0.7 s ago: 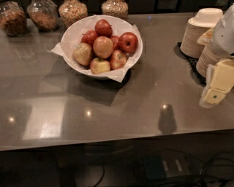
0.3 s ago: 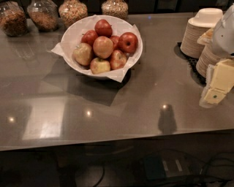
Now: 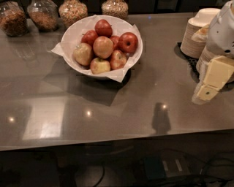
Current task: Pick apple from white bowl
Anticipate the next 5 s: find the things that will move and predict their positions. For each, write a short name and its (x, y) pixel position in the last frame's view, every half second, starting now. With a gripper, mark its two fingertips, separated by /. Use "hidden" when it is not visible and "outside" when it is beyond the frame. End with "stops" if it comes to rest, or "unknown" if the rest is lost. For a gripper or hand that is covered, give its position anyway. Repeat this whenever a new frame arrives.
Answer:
robot gripper with yellow fingers: (198, 102)/(193, 38) (170, 91)/(172, 31) (147, 83)/(154, 26) (130, 77)/(139, 23) (118, 72)/(128, 23) (110, 65)/(121, 22) (102, 58)/(114, 22) (101, 59)/(112, 24) (100, 60)/(110, 27) (100, 60)/(109, 30) (100, 60)/(108, 33)

